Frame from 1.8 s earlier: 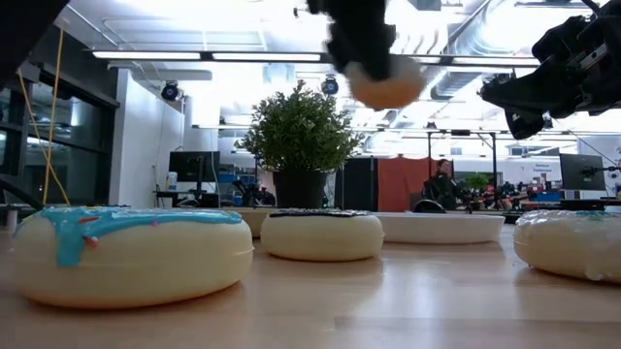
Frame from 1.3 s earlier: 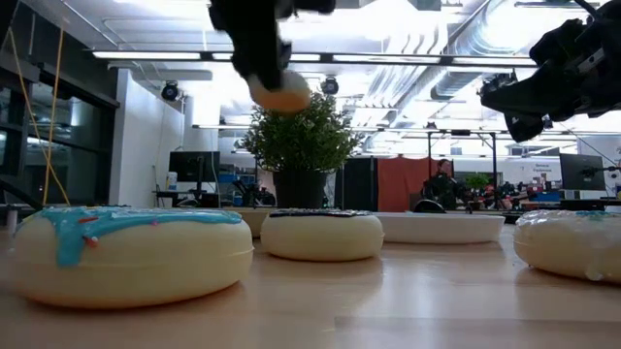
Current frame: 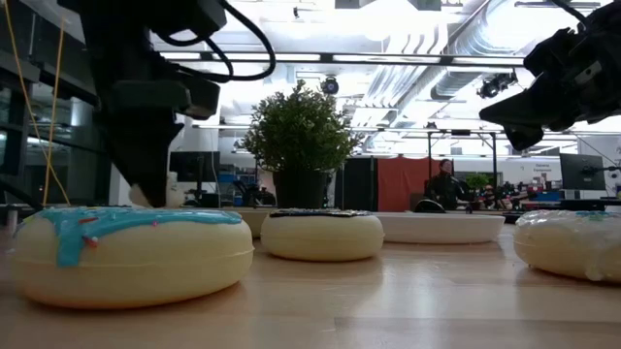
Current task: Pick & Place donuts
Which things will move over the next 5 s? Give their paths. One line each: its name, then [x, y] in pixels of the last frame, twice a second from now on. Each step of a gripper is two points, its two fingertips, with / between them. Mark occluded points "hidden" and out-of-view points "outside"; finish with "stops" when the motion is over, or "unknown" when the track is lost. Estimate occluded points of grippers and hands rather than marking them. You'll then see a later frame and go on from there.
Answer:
small white-iced donut: [157, 195] [155, 207] hidden hidden hidden hidden hidden hidden hidden hidden hidden
robot's left gripper: [154, 205]/[162, 205] [151, 213]/[161, 215] [150, 216]/[159, 218] [191, 166]/[193, 156] [269, 97]/[254, 62] [443, 77]/[458, 15] outside outside outside outside outside

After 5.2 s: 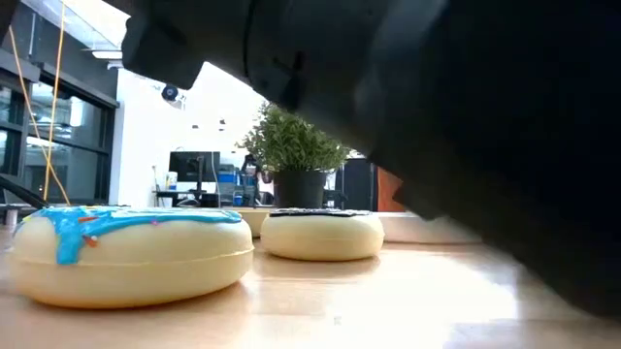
small blue-iced donut: hidden hidden hidden hidden hidden hidden hidden hidden hidden [525, 115] [361, 107]
robot's left gripper: outside outside outside outside outside outside outside outside outside [574, 100]/outside [351, 116]/[370, 101]

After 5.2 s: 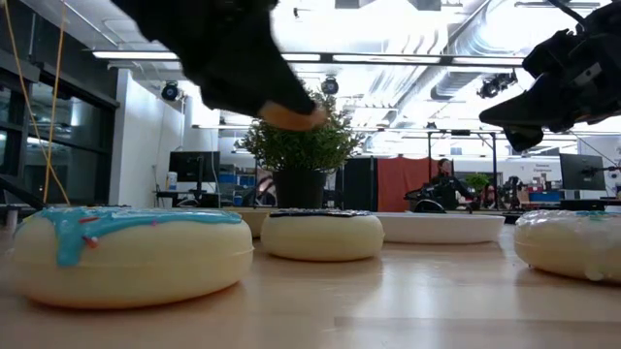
small blue-iced donut: [293, 113] [254, 147] [215, 180] [191, 201] [190, 203] [188, 207] [186, 215] hidden hidden hidden hidden
robot's left gripper: [304, 121]/[317, 108] [227, 154]/[223, 147] [215, 191]/[202, 194] [211, 202]/[199, 208] [209, 206]/[195, 211] [208, 207]/[194, 212] [211, 217]/[196, 223] [220, 222]/[209, 229] [221, 221]/[210, 228] [228, 215]/[212, 226] [258, 165]/[252, 163]

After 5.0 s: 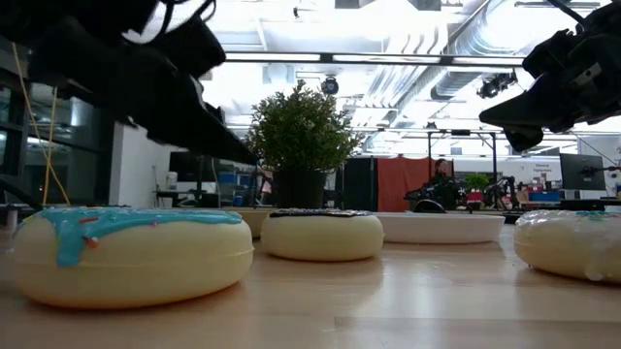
robot's left gripper: [259, 161]/[252, 157] [258, 97]/[221, 55] [234, 58]/outside [222, 83]/[198, 10] [206, 121]/[162, 60] [188, 186]/[121, 171] [220, 184]/[184, 175] [220, 227]/[174, 233] [206, 250]/[152, 267] [190, 247]/[151, 254] [241, 181]/[225, 171]

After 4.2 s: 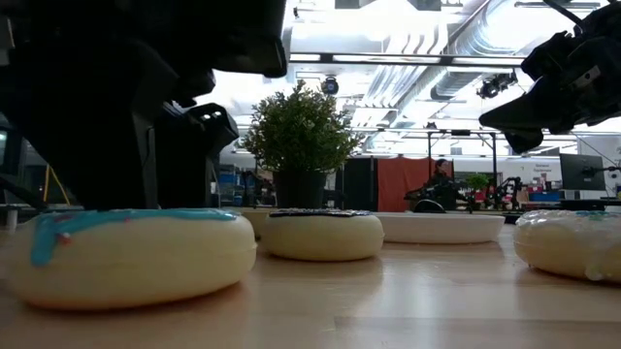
large blue-iced donut with sprinkles: [130, 259] [127, 259] [124, 259] [120, 259] [118, 260] [120, 259] [120, 259] [113, 257] [251, 124] [376, 111] [393, 144]
robot's left gripper: [200, 253]/[151, 266] [209, 217]/[180, 217] [215, 187]/[189, 182] [207, 218]/[166, 220] [214, 232]/[174, 240] [212, 262]/[171, 278] [209, 262]/[169, 278] [201, 265]/[177, 275] [264, 159]/[260, 150] [363, 135]/[381, 125] [379, 176]/[395, 169]

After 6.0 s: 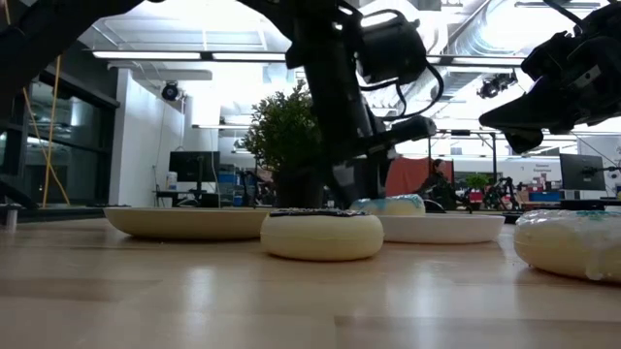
large blue-iced donut with sprinkles: [387, 209] [388, 211] [398, 219] stops
robot's left gripper: [365, 221]/[381, 218] [360, 222]/[384, 219] [349, 223]/[396, 217] [353, 206]/[401, 197] [369, 143]/[416, 126] [333, 43]/[372, 19] outside outside [237, 29]/outside [184, 43]/outside [162, 57]/[133, 13]

